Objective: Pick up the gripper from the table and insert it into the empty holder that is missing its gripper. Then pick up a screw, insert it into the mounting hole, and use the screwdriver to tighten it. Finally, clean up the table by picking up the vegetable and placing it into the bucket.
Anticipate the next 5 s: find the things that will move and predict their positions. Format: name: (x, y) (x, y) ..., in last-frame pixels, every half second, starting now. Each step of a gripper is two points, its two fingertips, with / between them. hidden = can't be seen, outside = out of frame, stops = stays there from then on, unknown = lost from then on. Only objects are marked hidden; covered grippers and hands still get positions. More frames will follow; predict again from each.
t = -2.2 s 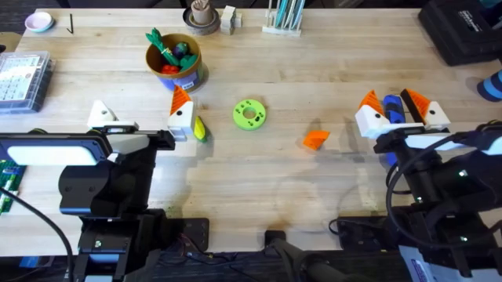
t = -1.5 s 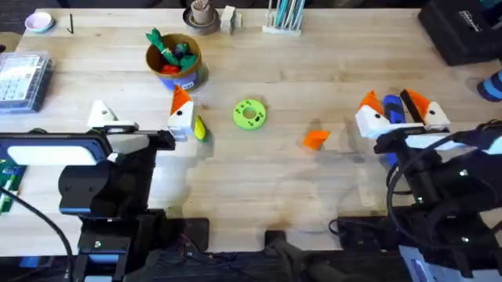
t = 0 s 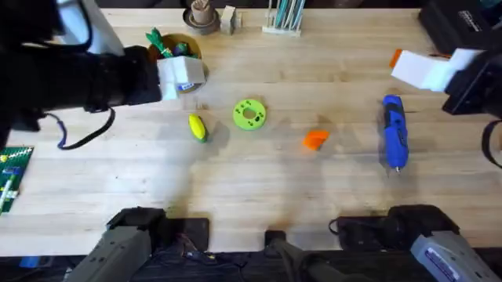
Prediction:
left gripper: (174, 56)/(198, 77) (165, 77)/(197, 92) (157, 93)/(193, 106) (161, 82)/(211, 96) (168, 48)/(244, 67) (162, 34)/(244, 64) (162, 45)/(244, 78) (151, 55)/(238, 97) (157, 74)/(236, 107) (163, 92)/(235, 118) (166, 94)/(237, 120)

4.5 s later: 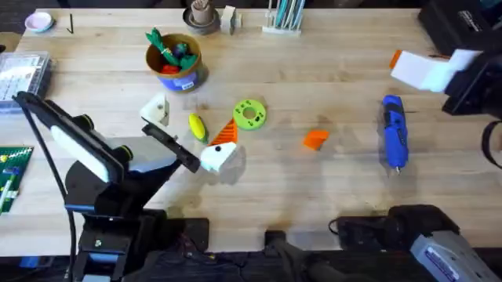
orange gripper finger: (315, 139) (315, 139) (315, 139) (315, 139) (315, 139) (315, 139) (315, 139) (315, 139) (315, 132) (313, 115) (312, 97)
left gripper: (163, 92)/(235, 118) (166, 94)/(237, 120) (172, 95)/(240, 126) (187, 101)/(249, 143) (204, 109)/(258, 162) stops
right gripper: (394, 55)/(428, 56) (394, 55)/(428, 56) (394, 55)/(428, 56) (394, 55)/(428, 56) (394, 55)/(428, 56) (386, 65)/(419, 66) (351, 102)/(385, 95) (316, 139)/(345, 119) (316, 139)/(331, 121) (316, 120)/(329, 105) (317, 101)/(326, 89)

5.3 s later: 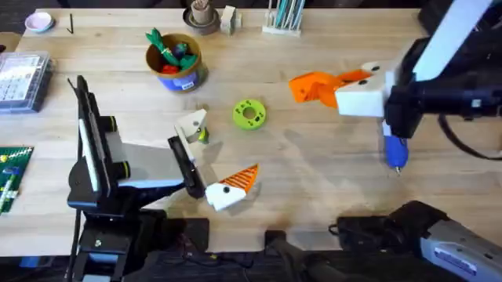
orange gripper finger: (311, 86) (257, 112) (225, 130) (215, 130) (201, 124) (197, 122) (197, 122) (205, 126) (212, 130) stops
left gripper: (206, 110)/(258, 164) (206, 110)/(258, 164) (206, 110)/(258, 164) (204, 110)/(257, 161) (195, 107)/(252, 150) (192, 105)/(250, 146) (193, 105)/(251, 148) (213, 114)/(256, 161) (239, 126)/(260, 173) (239, 126)/(259, 172) (237, 124)/(259, 168)
right gripper: (317, 89)/(324, 80) (257, 111)/(265, 113) (225, 126)/(233, 134) (216, 125)/(223, 134) (197, 118)/(204, 129) (192, 114)/(198, 125) (191, 115)/(198, 125) (197, 117)/(206, 133) (222, 98)/(232, 118) (252, 79)/(260, 87) (257, 105)/(275, 96)

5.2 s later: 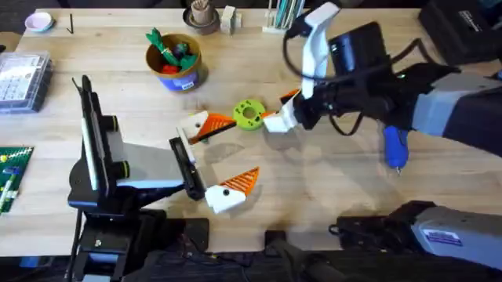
green ring screw holder: (249, 114) (249, 114) (249, 114) (248, 115) (251, 113) (259, 110) (264, 111) stops
right gripper: (260, 116)/(281, 99) (253, 121)/(271, 104) (250, 120)/(265, 107) (251, 119)/(262, 110) (257, 116)/(262, 112) (263, 112)/(267, 108) (262, 99)/(267, 95) (256, 69)/(261, 67) (208, 97)/(214, 97) (192, 117)/(197, 117) (192, 119)/(196, 119)

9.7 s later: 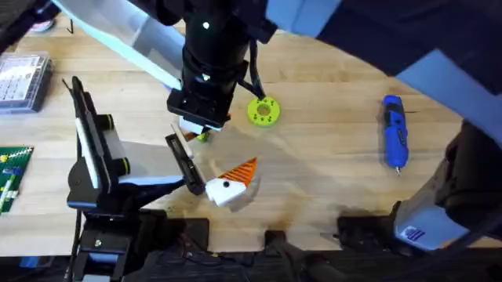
right gripper: (195, 121)/(200, 121) (194, 120)/(199, 120) (194, 118)/(198, 118) (194, 122)/(198, 122) (193, 122)/(197, 122) (188, 119)/(193, 119) (185, 118)/(190, 118) (186, 118)/(191, 118) stops

